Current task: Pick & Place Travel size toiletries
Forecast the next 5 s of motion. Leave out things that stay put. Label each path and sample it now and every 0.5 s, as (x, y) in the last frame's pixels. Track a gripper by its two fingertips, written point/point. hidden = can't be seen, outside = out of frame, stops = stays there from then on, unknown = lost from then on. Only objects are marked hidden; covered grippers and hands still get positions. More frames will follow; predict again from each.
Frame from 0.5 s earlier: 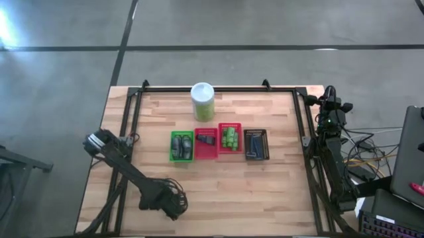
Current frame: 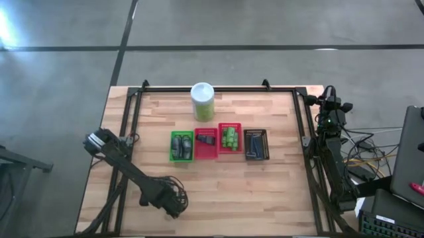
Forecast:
robot's left gripper: (164, 201)/(170, 201) (178, 179)/(184, 179) (200, 137)/(205, 138) (203, 140)/(209, 141) (202, 142)/(210, 144) (187, 132)/(196, 137) (193, 129)/(200, 136) (182, 126)/(187, 132) (171, 124)/(174, 131) (168, 130)/(167, 139) (162, 134)/(161, 143)

